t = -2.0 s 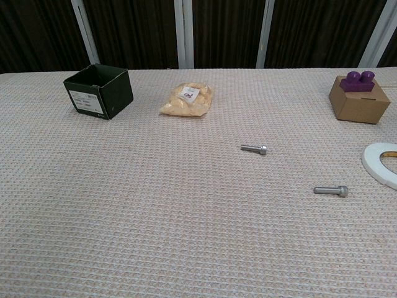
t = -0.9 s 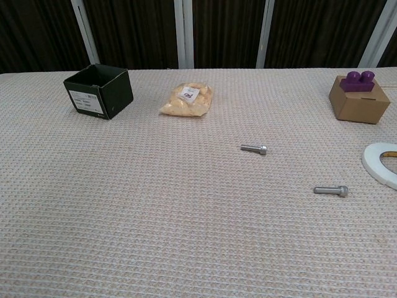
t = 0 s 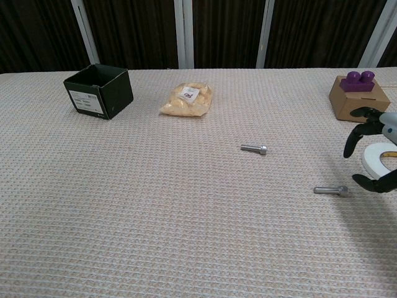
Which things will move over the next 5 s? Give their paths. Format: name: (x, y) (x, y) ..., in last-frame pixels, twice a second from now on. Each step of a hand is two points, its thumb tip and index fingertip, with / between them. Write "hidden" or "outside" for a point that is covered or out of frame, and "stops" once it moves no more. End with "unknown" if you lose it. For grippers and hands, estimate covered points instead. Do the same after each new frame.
silver socket-head bolt: (331, 191) (331, 191) (331, 191) (331, 191) (332, 191) (333, 192) (332, 187) (333, 183) stops
five-fingered robot hand: (354, 177)/(346, 156) (329, 189)/(323, 171) (326, 192)/(322, 175) (322, 197)/(320, 184) (321, 198)/(320, 186) (320, 197)/(321, 188) (321, 190)/(322, 180) (327, 183)/(328, 174) (329, 177)/(330, 170) (332, 176)/(332, 169) (309, 162)/(302, 137)

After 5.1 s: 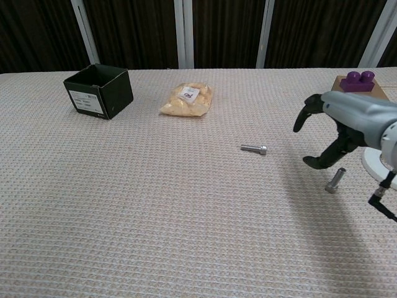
five-fingered robot hand: (305, 160)/(296, 131) (249, 147)/(247, 121) (251, 147)/(252, 124) (243, 148)/(243, 133) (244, 150)/(244, 136) (244, 156)/(245, 144) (246, 156)/(247, 146) (248, 155)/(250, 146) (248, 156)/(250, 147) (245, 155)/(247, 146) (245, 148)/(248, 139)

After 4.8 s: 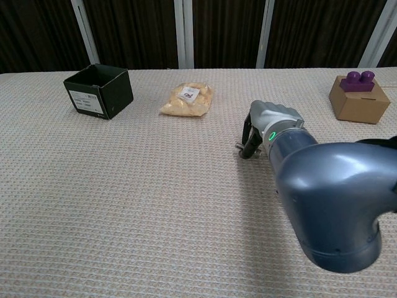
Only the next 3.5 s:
silver socket-head bolt: (249, 149) (256, 137) (259, 138) (258, 139) (260, 140) stops
five-fingered robot hand: (241, 153)/(244, 144) (250, 139)/(254, 130) (252, 140)/(257, 131) (252, 141)/(256, 132) (254, 142)/(259, 133) (256, 143)/(259, 135) (255, 121)/(257, 104) (354, 66)/(349, 36)

